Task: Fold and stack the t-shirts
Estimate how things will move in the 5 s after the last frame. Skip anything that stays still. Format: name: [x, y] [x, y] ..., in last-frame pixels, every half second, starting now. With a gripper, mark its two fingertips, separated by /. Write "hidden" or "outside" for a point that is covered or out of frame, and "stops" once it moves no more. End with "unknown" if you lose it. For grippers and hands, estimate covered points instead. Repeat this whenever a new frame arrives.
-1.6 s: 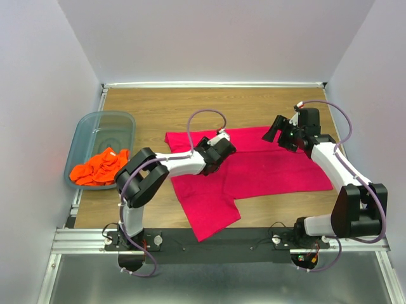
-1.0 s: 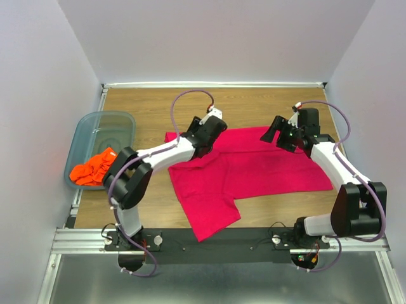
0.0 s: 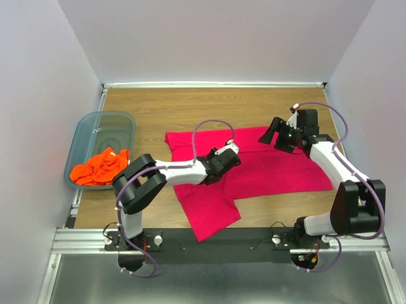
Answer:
robot's left gripper: [203, 162]/[206, 165] [204, 163]/[204, 163] [196, 142]/[196, 142] [192, 130]/[201, 135] [199, 142]/[205, 145] [197, 143]/[203, 145] [197, 146]/[203, 147] [200, 148]/[200, 148] [205, 155]/[205, 155] [216, 168]/[216, 168] [212, 170]/[221, 169]

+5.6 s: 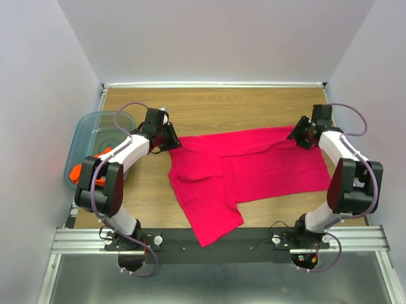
robot's left gripper: [178, 146]/[181, 145] [173, 147]/[174, 147] [167, 149]/[170, 147] [163, 148]/[169, 145] [163, 153]/[169, 150] [163, 153]/[170, 150] [163, 153]/[170, 150] [163, 153]/[170, 150] [166, 150]/[169, 149] [171, 151]/[171, 151] [169, 155]/[169, 155]
robot's right gripper: [288, 138]/[296, 144] [301, 140]/[307, 146] [308, 137]/[314, 144] [308, 142]/[312, 146] [307, 144]/[310, 148] [308, 141]/[311, 145] [309, 144]/[310, 145] [314, 143]/[314, 143] [316, 144]/[316, 144] stops

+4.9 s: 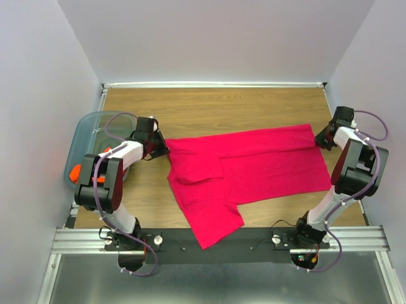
pink-red t-shirt: [242, 175] [244, 177] [244, 177] [243, 171] [243, 155] stops
robot's left gripper: [169, 151]/[169, 151] [165, 157]/[171, 154] [177, 142]/[181, 141] [181, 140]/[186, 138] [175, 107]/[189, 104] [176, 153]/[191, 149] [184, 156]/[198, 151] [186, 154]/[199, 150] [184, 153]/[197, 149] [187, 154]/[199, 151] [190, 155]/[197, 154]
robot's right gripper: [317, 145]/[317, 145] [316, 144]/[319, 146] [291, 135]/[297, 139] [287, 137]/[292, 141] [289, 119]/[301, 128] [286, 127]/[301, 138] [284, 134]/[299, 144] [283, 133]/[297, 143] [281, 134]/[295, 144] stops

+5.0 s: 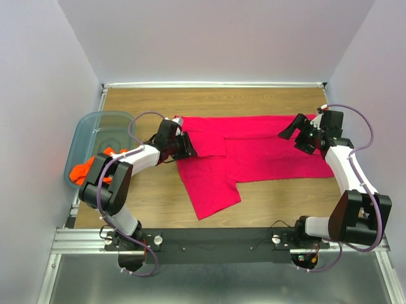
pink-red t-shirt: [243, 155] [243, 155] [243, 155] [242, 156] [242, 156] [242, 156] [238, 144] [236, 138] stops
robot's left gripper: [190, 155]/[197, 154] [189, 156]/[192, 155] [189, 159]/[189, 159] [181, 160]/[181, 160] [183, 172]/[188, 171] [188, 134]/[191, 134] [190, 124]/[192, 124] [167, 116]/[180, 112] [171, 160]/[182, 159] [176, 158]/[184, 156] [178, 156]/[179, 156]
robot's right gripper: [280, 135]/[294, 145] [279, 136]/[294, 146] [279, 137]/[293, 146] [279, 138]/[293, 148] [281, 141]/[296, 151] [273, 154]/[284, 158] [270, 149]/[279, 153] [267, 132]/[283, 137] [289, 137]/[307, 145] [287, 147]/[306, 155] [287, 149]/[306, 158]

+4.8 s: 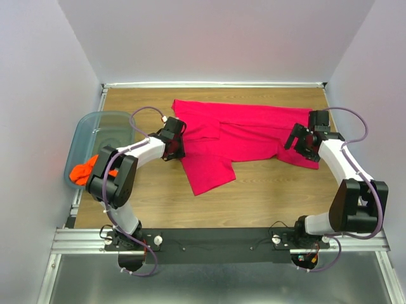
pink-red t-shirt: [236, 138] [236, 139] [233, 141] [231, 143] [231, 143] [232, 144] [232, 144] [228, 148] [227, 143] [228, 138] [227, 137]
robot's left gripper: [177, 156]/[182, 156] [178, 155]/[178, 155] [169, 158]/[169, 158] [167, 159]/[167, 159] [168, 159]/[168, 159] [168, 159]/[172, 159] [171, 160]/[171, 160] [164, 165]/[164, 165] [159, 149]/[159, 149] [163, 143]/[163, 143] [163, 142]/[163, 142]
robot's right gripper: [287, 148]/[306, 157] [288, 149]/[306, 158] [294, 152]/[312, 161] [306, 164]/[318, 174] [309, 167]/[313, 170] [310, 167]/[310, 167] [309, 167]/[309, 167] [310, 169]/[310, 169] [311, 158]/[311, 158] [310, 146]/[310, 146] [307, 145]/[307, 145]

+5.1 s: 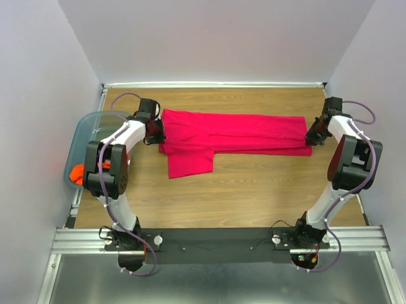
robot's left gripper: [163, 142]/[163, 142] [163, 142]/[163, 142] [152, 138]/[166, 135] [167, 172]/[178, 171] [177, 170]/[178, 170] [176, 137]/[176, 137] [180, 115]/[180, 115] [181, 115]/[181, 115] [177, 118]/[180, 118] [167, 115]/[180, 112] [167, 145]/[172, 144]
robot's right gripper: [307, 144]/[307, 144] [305, 144]/[305, 144] [292, 133]/[307, 141] [225, 156]/[238, 160] [204, 164]/[210, 166] [203, 159]/[203, 159] [205, 132]/[205, 132] [210, 131]/[210, 131] [208, 120]/[214, 123] [232, 117]/[244, 122] [256, 137]/[266, 141]

